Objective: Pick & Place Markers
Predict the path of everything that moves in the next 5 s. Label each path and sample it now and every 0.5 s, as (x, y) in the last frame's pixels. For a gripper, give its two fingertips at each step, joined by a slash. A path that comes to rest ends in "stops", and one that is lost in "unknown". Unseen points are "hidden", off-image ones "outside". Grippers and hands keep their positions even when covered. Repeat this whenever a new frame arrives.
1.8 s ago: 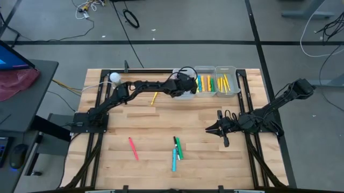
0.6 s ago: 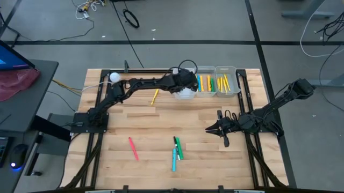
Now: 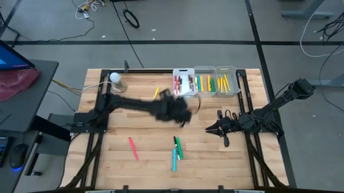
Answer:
pink marker: (133, 148) (133, 148) (133, 148) (133, 148) hidden hidden (157, 132) (183, 125) (200, 120) (200, 121) (209, 114)
robot's left gripper: (175, 97)/(178, 103) (155, 131)/(158, 137) (137, 143)/(142, 147) (116, 143)/(125, 144) (123, 143)/(132, 143) (128, 141)/(133, 141) (141, 136)/(142, 136) (190, 121)/(191, 123) (202, 118)/(202, 120) (202, 119)/(202, 121) (199, 112)/(202, 120)
robot's right gripper: (206, 132)/(206, 130) (206, 131)/(205, 130) (206, 131)/(205, 129) (206, 131)/(205, 129) (206, 131)/(205, 129) (205, 130)/(205, 128) (205, 129)/(205, 128) (205, 130)/(204, 128) (200, 128)/(200, 121) (194, 125)/(194, 121) (206, 115)/(206, 114)

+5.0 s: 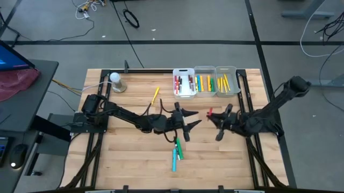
pink marker: (209, 114) (217, 94) (225, 79) (225, 82) stops
robot's left gripper: (199, 112)/(202, 120) (193, 108)/(198, 117) (194, 109)/(198, 117) (193, 109)/(198, 117) (194, 109)/(198, 117) (193, 109)/(198, 117) (193, 109)/(198, 117) (190, 110)/(195, 118) (173, 128)/(178, 136) (167, 133)/(172, 139) (174, 134)/(179, 139)
robot's right gripper: (206, 115)/(206, 114) (224, 95)/(225, 94) (225, 81)/(226, 81) (224, 83)/(225, 83) (224, 84)/(226, 83) (224, 84)/(226, 83) (223, 84)/(227, 82) (216, 88)/(219, 85) (208, 134)/(207, 130) (200, 135)/(199, 132) (198, 134)/(197, 128)

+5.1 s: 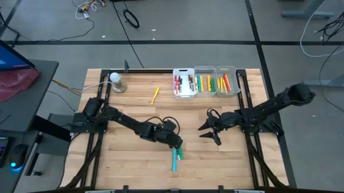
green marker: (180, 148) (180, 148) (180, 147) (179, 147) (179, 147) (179, 147) (179, 147) (179, 146) (180, 143) (181, 140) (183, 136)
robot's left gripper: (175, 134)/(180, 138) (175, 140)/(181, 143) (176, 139)/(182, 141) (180, 135)/(185, 138) (177, 141)/(180, 143) (182, 142)/(182, 142) (181, 143)/(181, 143) (180, 142)/(180, 142) (189, 135)/(189, 135) (176, 137)/(176, 140) (178, 135)/(179, 138)

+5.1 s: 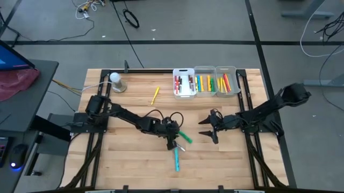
green marker: (183, 136) (191, 129) (197, 127) (202, 116) (204, 102) (204, 83) (206, 83) stops
gray marker with black cap: (176, 143) (178, 141) (181, 138) (185, 135) (189, 131) (193, 128) (199, 124) (205, 121) (212, 119) (219, 118) hidden
robot's left gripper: (178, 134)/(179, 136) (190, 121)/(190, 121) (192, 124)/(192, 124) (186, 127)/(186, 128) stops
robot's right gripper: (199, 133)/(199, 124) (198, 133)/(199, 124) (195, 127)/(198, 120) (199, 124)/(200, 123) (201, 90)/(202, 89) (202, 80)/(203, 80) (203, 77)/(205, 76) (203, 79)/(206, 79) (200, 74)/(206, 71) (207, 107)/(211, 101) (223, 120)/(228, 116)

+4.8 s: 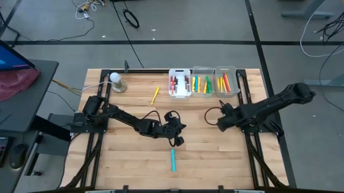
gray marker with black cap: hidden hidden hidden hidden hidden hidden hidden (232, 115) (232, 117) (215, 119) (195, 119)
robot's right gripper: (224, 119)/(229, 116) (227, 116)/(232, 114) (225, 114)/(229, 111) (236, 118)/(237, 116) (240, 120)/(240, 120) (231, 116)/(231, 116) (234, 116)/(237, 109) (232, 118)/(236, 112) (231, 118)/(231, 117) (217, 116)/(217, 116) (194, 120)/(194, 120)

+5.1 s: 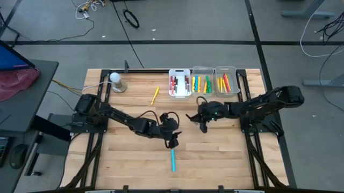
gray marker with black cap: (191, 119) (188, 119) (184, 107) (180, 95) hidden hidden hidden hidden (184, 87) stops
robot's left gripper: (179, 126)/(182, 132) (187, 117)/(192, 125) (191, 120)/(192, 122) (180, 103)/(181, 104) (183, 80)/(184, 80) (183, 85)/(184, 85) (182, 86)/(184, 87) (184, 85)/(188, 87) (167, 90)/(171, 93) (149, 104)/(153, 106) (152, 96)/(160, 99)
robot's right gripper: (191, 120)/(191, 119) (187, 120)/(187, 119) (187, 121)/(187, 120) (196, 117)/(196, 113) (198, 123)/(197, 119) stops

